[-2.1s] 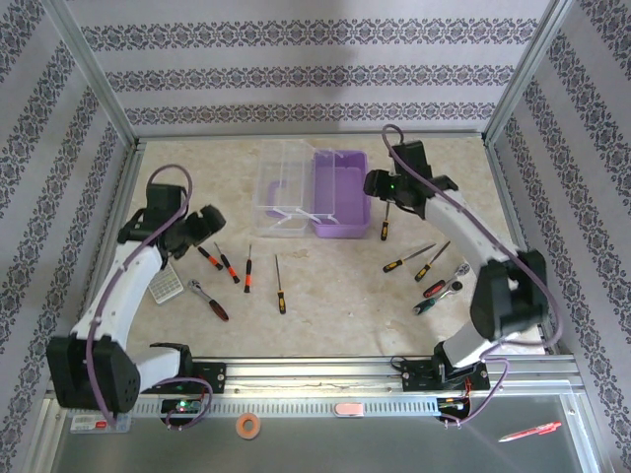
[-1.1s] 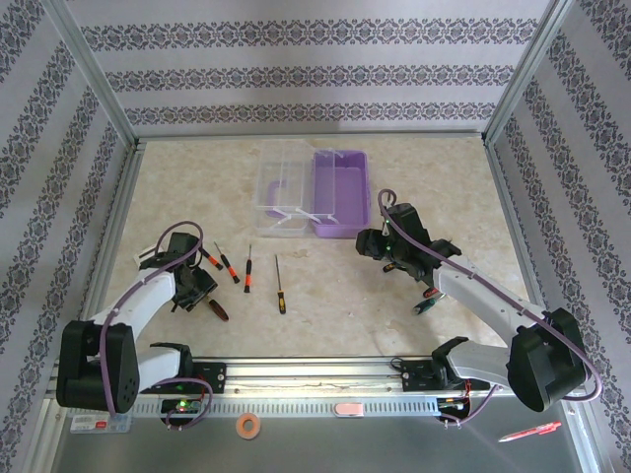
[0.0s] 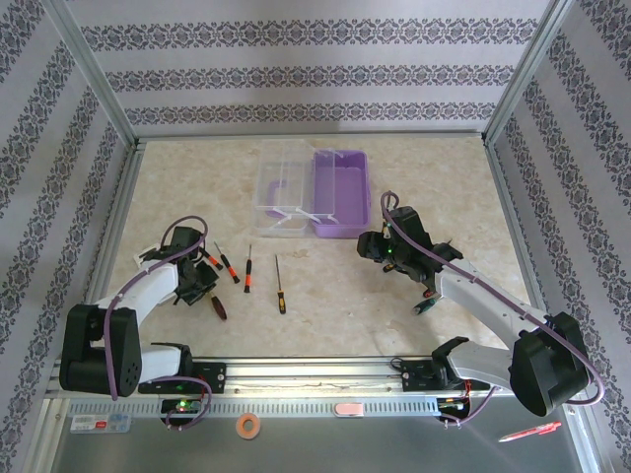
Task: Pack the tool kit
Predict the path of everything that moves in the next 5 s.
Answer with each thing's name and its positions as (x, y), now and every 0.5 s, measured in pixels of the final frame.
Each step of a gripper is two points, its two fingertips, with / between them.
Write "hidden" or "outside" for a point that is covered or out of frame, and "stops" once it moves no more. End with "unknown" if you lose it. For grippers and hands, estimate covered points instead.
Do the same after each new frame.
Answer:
ratchet wrench with dark red handle: (211, 298) (223, 262) (250, 226) (272, 218) (274, 221) (278, 223) (286, 224) (319, 201) (351, 178) (349, 180) (347, 189)
robot's left gripper: (207, 289)/(209, 288) (212, 256)/(213, 255) (257, 209)/(257, 209) (271, 205)/(271, 204) (272, 214)/(272, 214) (267, 216)/(279, 207) (236, 222)/(253, 204) (227, 253)/(242, 237) (231, 266)/(247, 251) (232, 271)/(247, 255) (234, 273)/(247, 257)
robot's right gripper: (362, 243)/(377, 245) (353, 243)/(370, 245) (285, 242)/(305, 239) (266, 236)/(283, 235) (266, 236)/(275, 236) (267, 236)/(272, 236) (278, 237)/(282, 237) (335, 194)/(339, 195) (345, 191)/(350, 192) (342, 194)/(346, 195) (339, 202)/(344, 203)

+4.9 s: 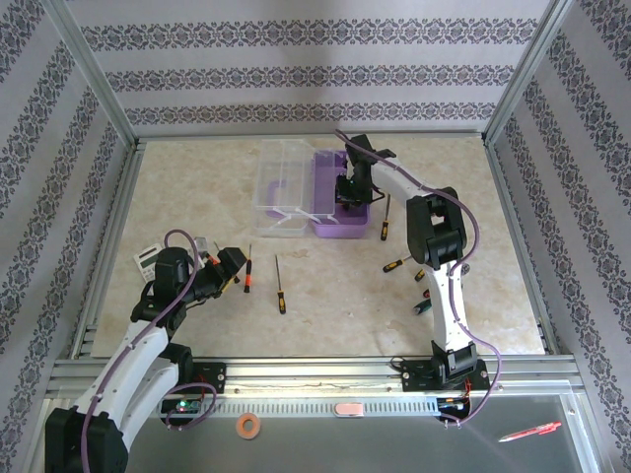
ratchet wrench with red and black handle: (447, 281) (447, 281) (447, 281) (447, 281) (447, 281) (446, 280) (444, 277) (445, 271) (449, 263) (441, 259) (434, 254)
robot's left gripper: (234, 273)/(247, 257) (236, 275)/(249, 258) (236, 275)/(249, 258) (234, 269)/(248, 252) (237, 260)/(251, 245) (243, 262)/(257, 247) (243, 263)/(257, 248) (243, 263)/(257, 247) (241, 261)/(256, 244) (237, 262)/(252, 244) (228, 271)/(246, 252)
robot's right gripper: (339, 202)/(344, 203) (337, 201)/(346, 203) (343, 192)/(352, 194) (374, 188)/(381, 189) (449, 256)/(461, 266) (446, 272)/(455, 279) (444, 271)/(447, 275) (443, 270)/(444, 270) (449, 256)/(450, 256) (453, 247)/(454, 247) (437, 243)/(438, 243)

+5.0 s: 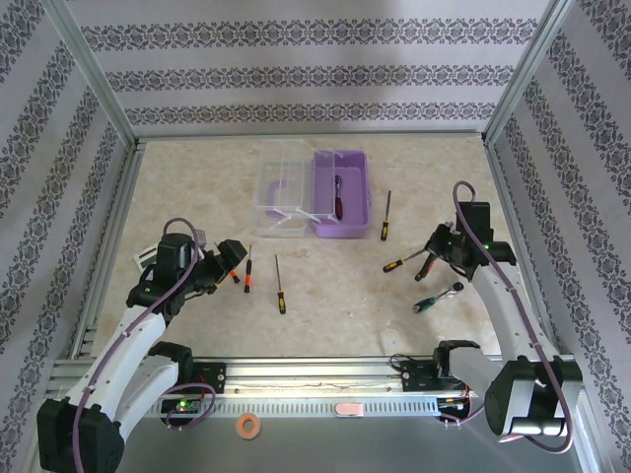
ratchet wrench with red and black handle: (434, 254) (400, 223) (369, 198) (344, 177) (344, 195) (342, 198) stops
robot's left gripper: (228, 271)/(246, 252) (224, 274)/(243, 255) (224, 276)/(244, 256) (227, 273)/(247, 254) (226, 272)/(246, 253) (226, 271)/(246, 252) (227, 272)/(247, 253) (227, 270)/(248, 252) (231, 264)/(250, 246) (271, 262)/(291, 249) (267, 264)/(290, 254)
robot's right gripper: (437, 243)/(437, 243) (400, 216)/(401, 216) (364, 192)/(364, 192) (345, 171)/(345, 171) (345, 191)/(345, 191) (341, 192)/(344, 193) (338, 188)/(344, 189) (344, 173)/(350, 175) (391, 223)/(407, 228) (438, 272)/(454, 285) (439, 282)/(452, 294)

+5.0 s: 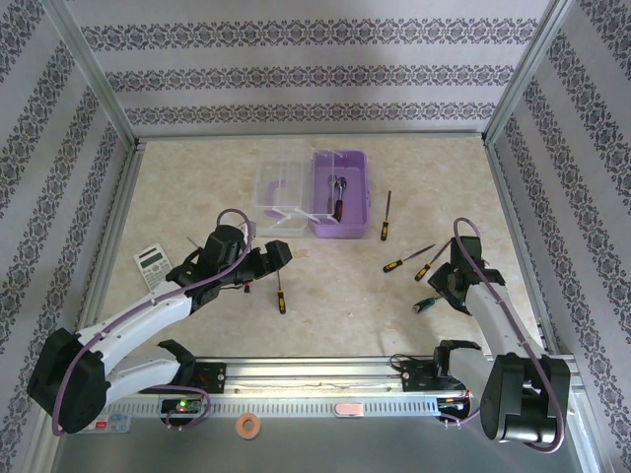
ratchet wrench with green handle: (438, 299) (438, 299) (439, 299) (439, 289) (437, 274) (402, 219) (365, 188) (349, 194) stops
robot's left gripper: (268, 265)/(290, 254) (266, 268)/(289, 258) (261, 267)/(285, 257) (256, 265)/(280, 253) (246, 269)/(270, 258) (233, 275)/(258, 263) (220, 272)/(247, 256) (216, 274)/(244, 256) (212, 273)/(240, 255) (211, 275)/(236, 258) (226, 288)/(247, 275)
robot's right gripper: (439, 282)/(452, 294) (436, 286)/(447, 297) (443, 293)/(446, 296) (444, 293)/(445, 294) (442, 272)/(443, 273) (415, 224)/(416, 224) (355, 170)/(356, 170) (348, 185)/(349, 185) (344, 188)/(350, 189) (352, 167)/(360, 169) (394, 229)/(405, 232)

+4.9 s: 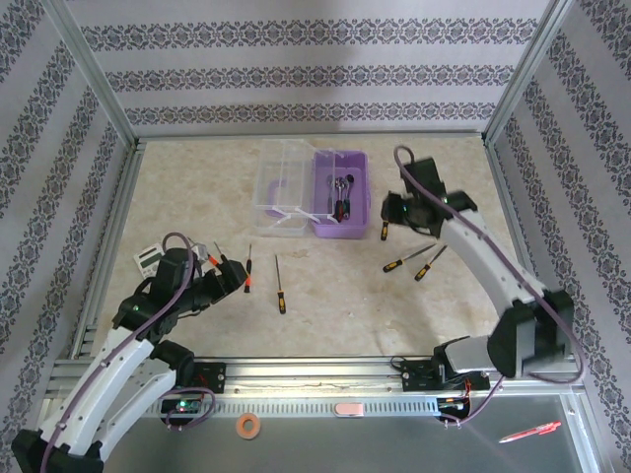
thin file with black and yellow handle: (280, 286) (280, 286) (280, 286) (284, 282) (294, 273) (304, 263) (308, 263) (318, 239) (320, 187) (310, 181) (304, 186)
robot's left gripper: (222, 288)/(244, 274) (245, 284)/(261, 278) (269, 300)/(288, 299) (276, 302)/(282, 302) (270, 296)/(273, 296) (299, 284)/(301, 284) (305, 284)/(307, 285) (279, 274)/(307, 276) (242, 291)/(270, 286) (244, 294)/(274, 288) (249, 291)/(278, 285)
robot's right gripper: (388, 210)/(398, 212) (407, 246)/(416, 249) (397, 250)/(406, 253) (392, 249)/(399, 252) (368, 244)/(375, 248) (310, 249)/(320, 253) (306, 249)/(306, 249) (311, 235)/(311, 235) (328, 163)/(328, 163) (311, 170)/(311, 170) (305, 171)/(309, 175)

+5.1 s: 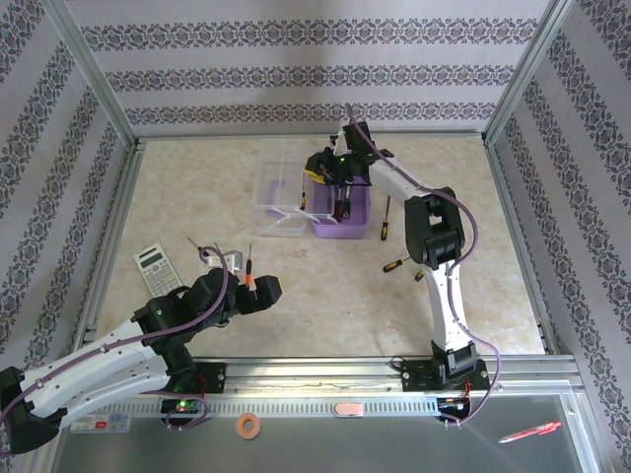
flat file with black and yellow handle: (386, 217) (386, 217) (386, 217) (386, 217) (386, 217) (387, 217) (389, 215) (391, 212) (390, 206) (367, 191) (330, 179)
robot's right gripper: (305, 170)/(310, 175) (311, 162)/(316, 167) (358, 199)/(365, 204) (384, 214)/(394, 218) (387, 212)/(396, 215) (382, 225)/(390, 227) (382, 226)/(390, 228) (386, 228)/(389, 229) (391, 221)/(393, 221) (362, 202)/(363, 202) (328, 191)/(329, 191)

